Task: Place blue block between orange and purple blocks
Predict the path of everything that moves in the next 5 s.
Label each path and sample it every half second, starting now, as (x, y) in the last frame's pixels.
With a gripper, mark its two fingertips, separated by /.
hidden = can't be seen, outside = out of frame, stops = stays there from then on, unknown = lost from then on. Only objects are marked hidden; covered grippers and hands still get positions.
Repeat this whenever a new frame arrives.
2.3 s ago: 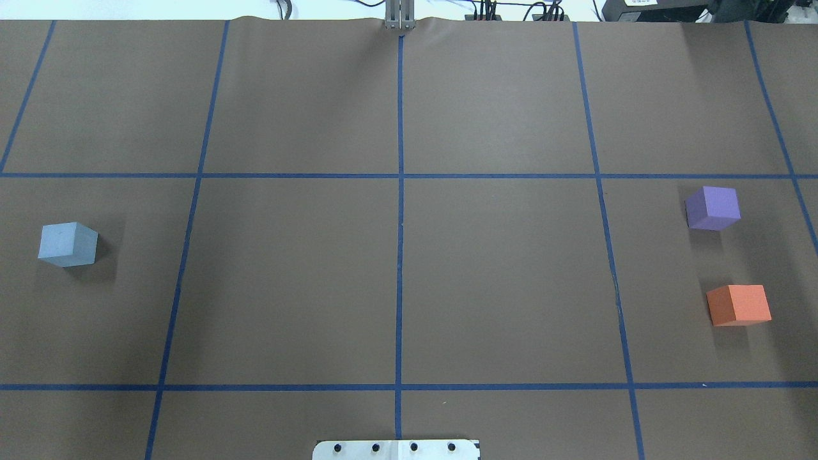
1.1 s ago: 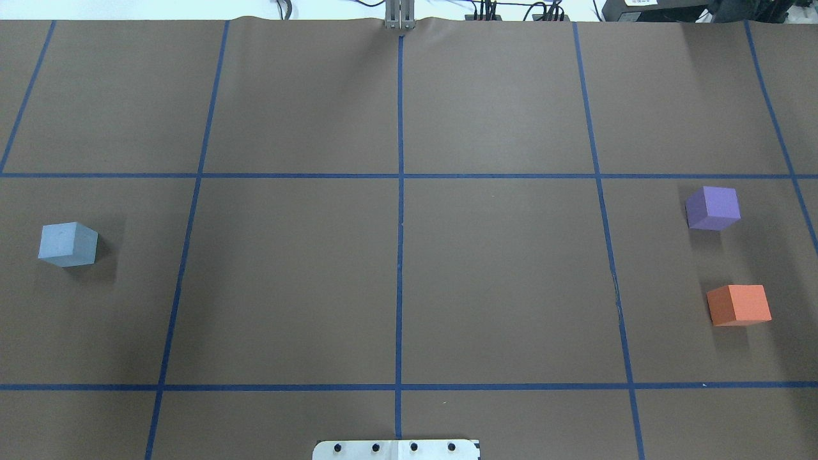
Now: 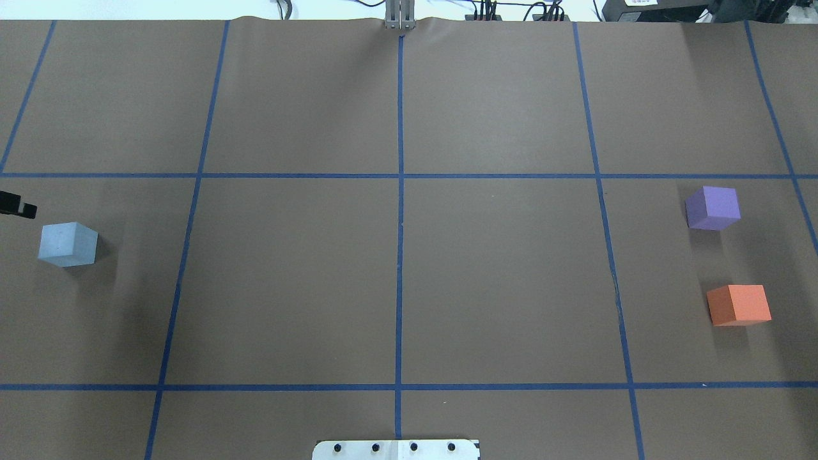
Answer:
light blue block: (68, 244) (68, 244) (68, 244) (65, 245) (80, 236) (102, 224) (222, 186) (343, 193) (379, 216) (390, 231) (390, 231)
robot's left gripper: outside/(30, 211) (25, 236)/(70, 235) (33, 240)/(78, 239) (41, 242)/(86, 243) (62, 241)/(93, 243) (100, 219)/(126, 221) (211, 178)/(239, 181) (337, 187)/(365, 189) (375, 217)/(403, 219) (371, 220)/(415, 223) (328, 158)/(377, 166)

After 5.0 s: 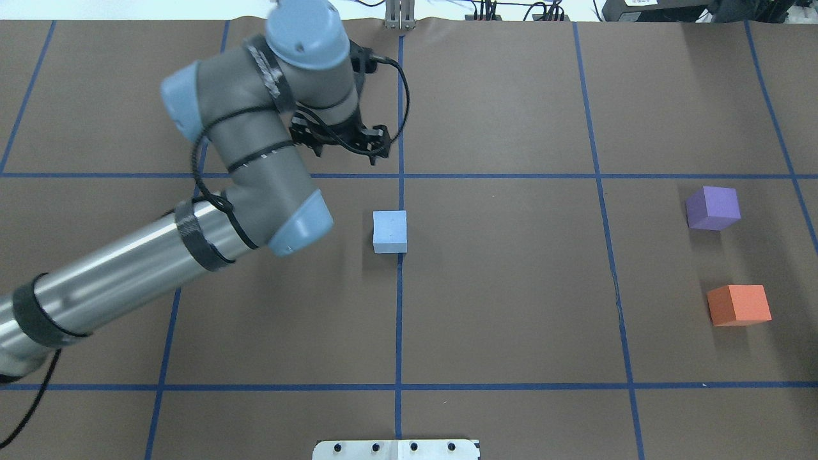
light blue block: (390, 231) (390, 231) (390, 231) (390, 231) (390, 231) (390, 231) (390, 231) (393, 232) (433, 218) (513, 188) (594, 158)
robot's left gripper: (323, 154)/(372, 163) (164, 75)/(212, 93) (20, 102)/(72, 116) outside outside outside outside outside outside outside outside
robot's right gripper: outside outside (778, 128)/(806, 111) (575, 139)/(617, 130) (422, 186)/(473, 178) (377, 206)/(426, 198) (375, 223)/(422, 217) (379, 234)/(422, 228) (378, 231)/(406, 227) (435, 208)/(464, 203) (573, 158)/(603, 155)

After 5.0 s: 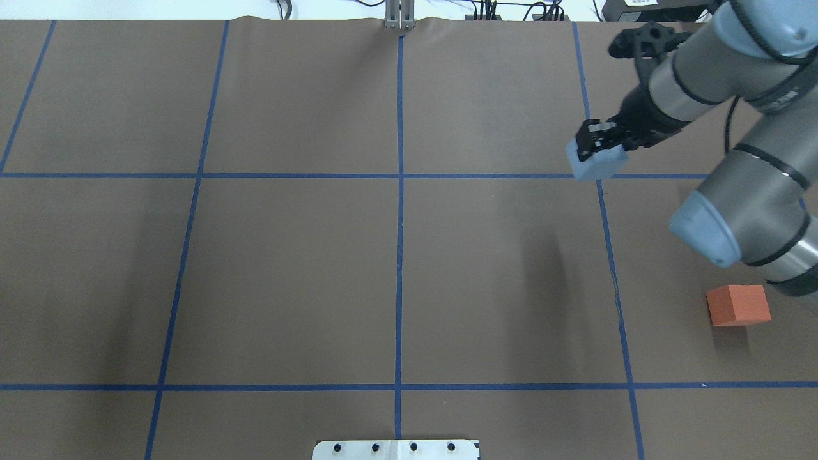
light blue block: (597, 157) (720, 201) (753, 228) (746, 243) (733, 257) stops
robot's right gripper: (579, 158)/(609, 155) (707, 199)/(737, 195) (742, 230)/(771, 229) (727, 247)/(756, 246) (719, 258)/(747, 257) (713, 258)/(751, 256) (739, 239)/(786, 236) outside outside outside outside

